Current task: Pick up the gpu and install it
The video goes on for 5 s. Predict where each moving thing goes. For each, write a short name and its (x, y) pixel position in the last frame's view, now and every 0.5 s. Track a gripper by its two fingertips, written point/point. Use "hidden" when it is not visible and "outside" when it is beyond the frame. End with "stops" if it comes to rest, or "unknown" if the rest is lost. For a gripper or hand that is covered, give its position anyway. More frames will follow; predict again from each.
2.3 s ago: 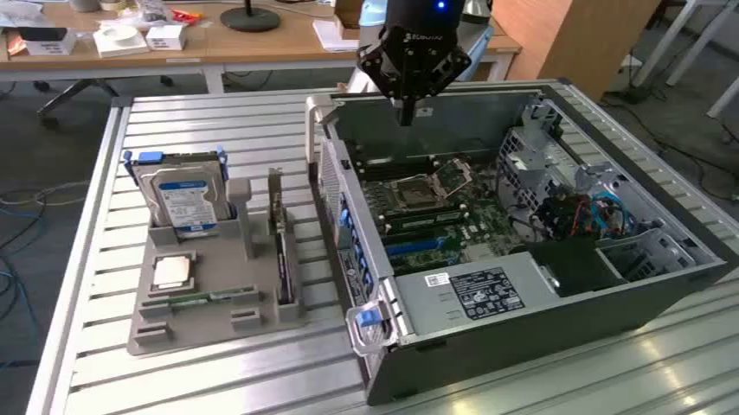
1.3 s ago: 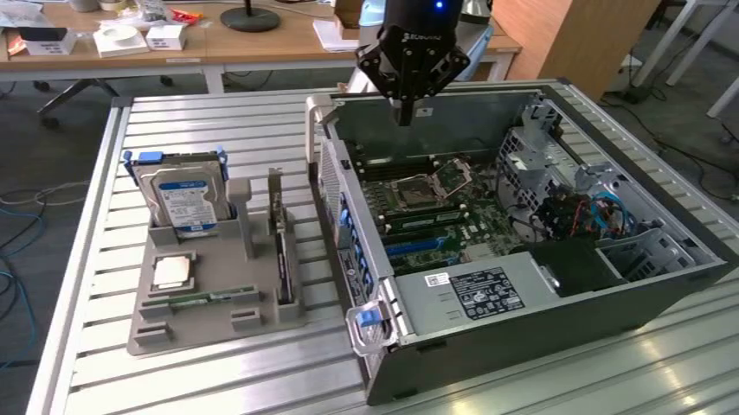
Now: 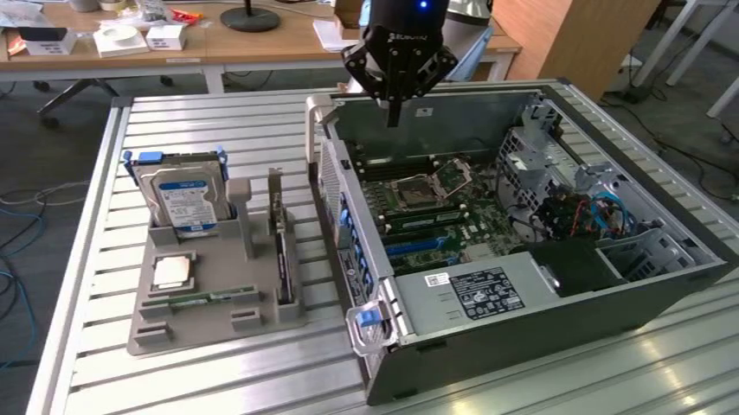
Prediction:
gripper: (389, 125)/(389, 125) (384, 125)/(383, 125) (379, 125)/(379, 125) (375, 126)/(375, 126) (371, 126)/(371, 126) (367, 126)/(367, 126) (363, 127)/(363, 127) (359, 127)/(359, 127) (354, 128)/(353, 128) (348, 128)/(348, 128) (342, 129)/(342, 129)

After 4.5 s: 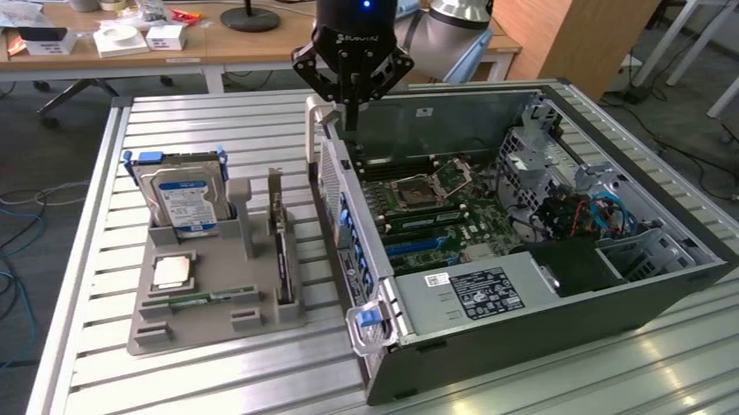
gripper: (348, 128)/(348, 128) (342, 129)/(342, 129) (336, 129)/(335, 129) (328, 130)/(328, 130) (320, 131)/(320, 131) (313, 131)/(313, 131) (306, 132)/(306, 132) (300, 133)/(300, 133) (294, 133)/(294, 133) (288, 134)/(288, 134) (282, 134)/(282, 134)

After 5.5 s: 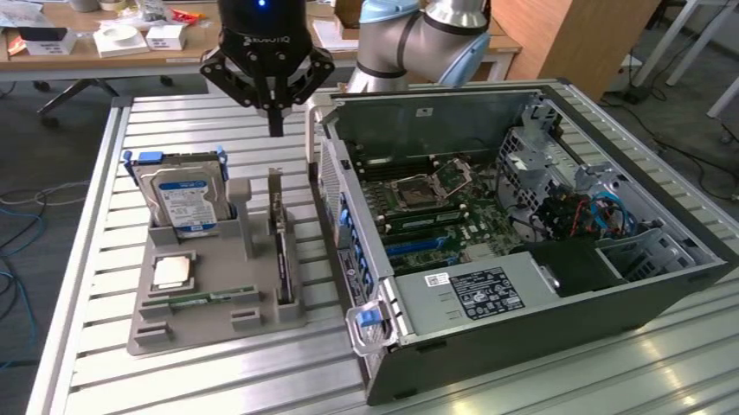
gripper: (276, 135)/(276, 135) (270, 135)/(270, 135) (263, 136)/(263, 136) (256, 136)/(256, 136) (249, 137)/(249, 137) (242, 137)/(242, 137) (240, 138)/(240, 138) (243, 137)/(242, 137) (251, 137)/(251, 137) stops

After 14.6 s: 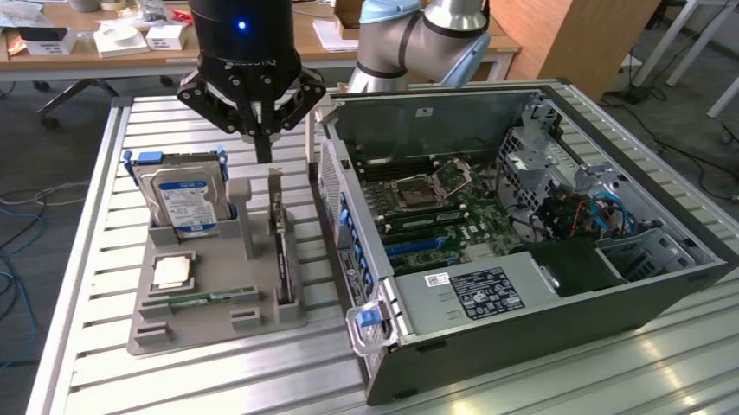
gripper: (264, 160)/(264, 160) (264, 160)/(264, 160) (268, 160)/(260, 160) (276, 159)/(251, 161) (279, 159)/(248, 161) (279, 159)/(248, 161) (279, 159)/(248, 161) (279, 161)/(249, 163) (280, 166)/(249, 168) stops

